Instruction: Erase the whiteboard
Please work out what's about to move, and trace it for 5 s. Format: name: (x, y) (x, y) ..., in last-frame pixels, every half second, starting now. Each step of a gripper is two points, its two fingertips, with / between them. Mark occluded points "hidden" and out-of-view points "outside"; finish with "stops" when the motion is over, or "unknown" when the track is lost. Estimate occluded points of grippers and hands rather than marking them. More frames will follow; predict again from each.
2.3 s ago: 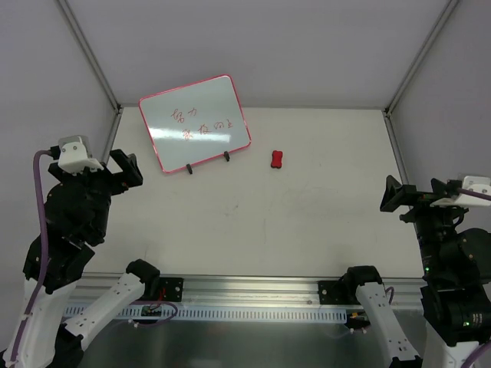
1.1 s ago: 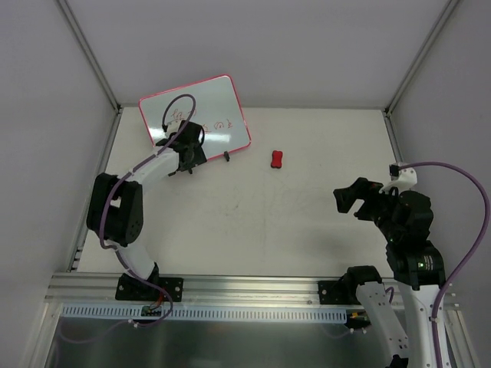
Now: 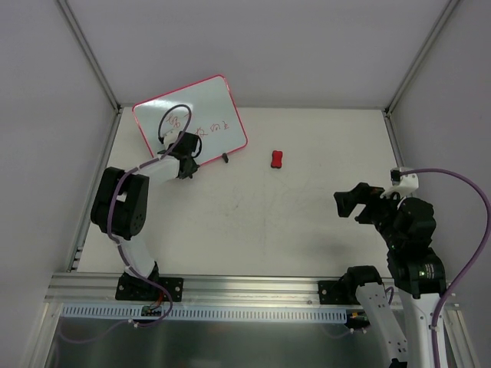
red-framed whiteboard: (190, 126) (189, 150) (191, 155) stops
red bone-shaped eraser: (277, 159) (277, 159) (277, 159) (277, 159) (277, 159) (277, 159) (277, 159) (277, 159) (276, 159) (280, 163) (293, 172)
robot's left gripper: (187, 173)/(189, 172) (189, 201)/(191, 200) (191, 205)/(193, 204) (191, 211)/(200, 207) (186, 192)/(211, 181) (159, 176)/(187, 167) (151, 176)/(179, 169) (150, 180)/(179, 173) (153, 185)/(181, 179) (156, 190)/(183, 183) (164, 202)/(187, 192)
robot's right gripper: (337, 193)/(363, 195) (330, 198)/(355, 200) (325, 202)/(350, 204) (324, 203)/(349, 206) (303, 192)/(328, 192) (271, 153)/(293, 153) (268, 156)/(284, 158) (270, 161)/(283, 162) (272, 158)/(281, 159) (275, 158)/(281, 158) (293, 168)/(299, 168)

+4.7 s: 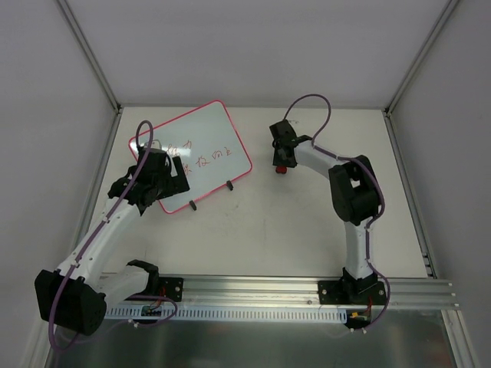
red-framed whiteboard: (191, 156) (191, 156) (191, 156) (199, 159) (217, 165) (234, 171) stops
red bone-shaped eraser: (282, 165) (299, 175) (306, 186) (309, 192) (311, 193) (313, 193) (307, 192) (279, 179) (259, 152) (244, 153) (231, 156)
robot's left gripper: (157, 192)/(185, 184) (172, 204)/(192, 196) (186, 208)/(194, 204) (196, 209)/(198, 208) (219, 221)/(222, 220) (225, 228)/(246, 225) (202, 176)/(230, 174) (155, 149)/(180, 146) (170, 153)/(185, 152) (178, 158)/(186, 158) (183, 162)/(187, 162)
robot's right gripper: (280, 163)/(286, 164) (298, 172)/(304, 173) (306, 188)/(313, 189) (309, 192)/(315, 193) (311, 193)/(317, 193) (312, 192)/(319, 193) (308, 192)/(314, 192) (280, 179)/(286, 177) (260, 153)/(266, 150) (246, 151)/(251, 148) (236, 158)/(242, 155)

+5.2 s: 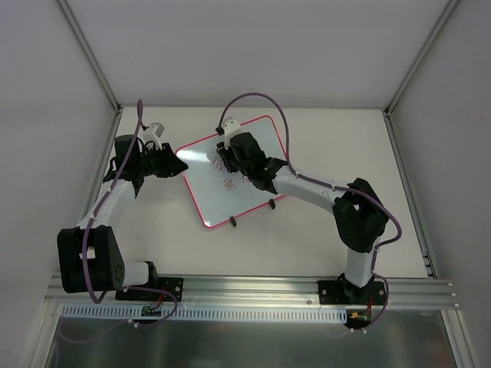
red bone-shaped eraser: (225, 158) (222, 164) (226, 168) (225, 172) (238, 163) (229, 168) (213, 182) (258, 179) (237, 184) (243, 177) (275, 164)
robot's right gripper: (223, 158)/(229, 155) (223, 162)/(229, 160) (243, 153)/(249, 151) (211, 184)/(216, 180) (238, 158)/(244, 157) (217, 164)/(223, 161) (216, 179)/(222, 176) (259, 175)/(265, 174) (219, 194)/(224, 191) (236, 181)/(241, 179) (278, 163)/(284, 163)

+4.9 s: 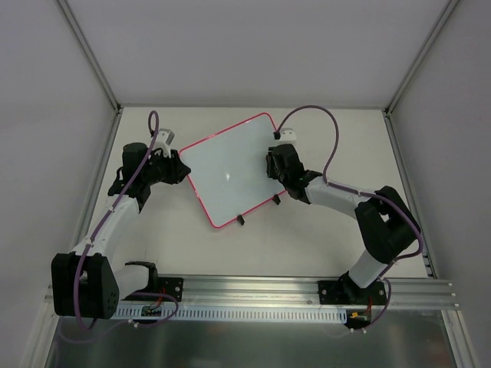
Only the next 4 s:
red bone-shaped eraser: (272, 165) (285, 163) (233, 173) (269, 178) (318, 177) (338, 183) stops
robot's left gripper: (185, 168)/(189, 169) (185, 167)/(190, 168) (184, 169)/(189, 170) (184, 169)/(188, 170) (184, 169)/(188, 170) (184, 169)/(188, 170) (176, 170)/(195, 174) (145, 152)/(174, 151) (65, 121)/(109, 114)
robot's right gripper: (270, 164)/(276, 164) (281, 163)/(287, 163) (233, 174)/(238, 172) (237, 177)/(242, 175) (325, 163)/(331, 165) (337, 183)/(342, 186) (333, 176)/(354, 189) (362, 143)/(392, 154) (430, 119)/(479, 131)

